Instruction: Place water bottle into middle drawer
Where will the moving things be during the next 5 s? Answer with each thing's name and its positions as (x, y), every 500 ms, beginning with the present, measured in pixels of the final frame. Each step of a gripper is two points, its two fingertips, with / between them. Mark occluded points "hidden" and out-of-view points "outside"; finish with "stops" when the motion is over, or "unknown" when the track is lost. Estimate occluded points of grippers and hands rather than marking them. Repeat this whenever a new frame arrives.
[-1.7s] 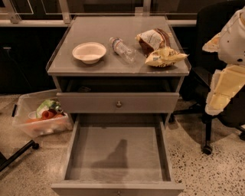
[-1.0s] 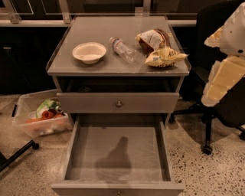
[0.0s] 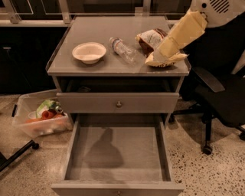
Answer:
robot gripper with yellow fingers: (156, 59)/(174, 26) (157, 58)/(176, 25) (136, 60)/(159, 29) (104, 64)/(132, 35) (92, 60)/(125, 33) (93, 55)/(127, 30) (95, 53)/(125, 31) (97, 49)/(124, 31) (102, 45)/(129, 28) (103, 41)/(130, 26) (99, 45)/(127, 29)

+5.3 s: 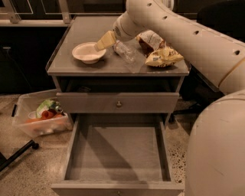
white paper bowl: (89, 53) (89, 53) (89, 53) (89, 52) (87, 50) (85, 52) (83, 53) stops
robot gripper with yellow fingers: (96, 48)/(124, 33) (96, 49)/(124, 34) (96, 50)/(125, 35) (99, 53)/(127, 38) (100, 56)/(129, 40) (102, 55)/(131, 39) (105, 53)/(133, 38) (105, 53)/(134, 38) (106, 54)/(136, 39) (108, 58)/(136, 42) (109, 61)/(136, 43)

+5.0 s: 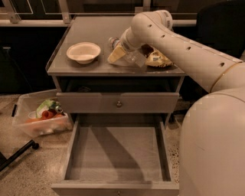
clear plastic water bottle: (123, 50) (123, 50) (121, 49) (125, 47) (129, 45) (136, 44) (145, 47) (158, 56) (163, 65) (162, 74) (162, 77)
robot gripper with yellow fingers: (109, 61)/(136, 43) (111, 60)/(133, 44) (115, 55)/(126, 46) (119, 53)/(130, 43) (123, 51)/(134, 41) (128, 50)/(140, 39) (137, 53)/(149, 41) (147, 59)/(159, 47) (151, 68)/(163, 55) (152, 78)/(164, 65) (152, 82)/(164, 68)

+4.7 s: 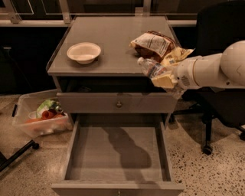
clear plastic water bottle: (162, 77) (161, 77) (154, 89) (142, 107) (131, 126) (126, 138) (120, 138) (116, 138) (111, 139) (106, 140) (104, 142)
robot gripper with yellow fingers: (153, 82)/(164, 68) (152, 82)/(163, 68) (145, 94)/(156, 81) (134, 113)/(145, 99) (124, 131)/(135, 118) (118, 143)/(128, 131) (113, 143)/(122, 131) (108, 142)/(117, 130) (105, 145)/(112, 131) (102, 147)/(107, 132) (100, 148)/(104, 133)

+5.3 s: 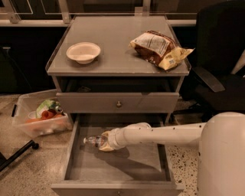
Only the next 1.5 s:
clear plastic water bottle: (103, 142) (101, 145) (100, 148) (99, 150)
robot gripper with yellow fingers: (100, 149)/(103, 134) (98, 153)/(101, 137) (96, 157)/(98, 140) (95, 160)/(96, 142)

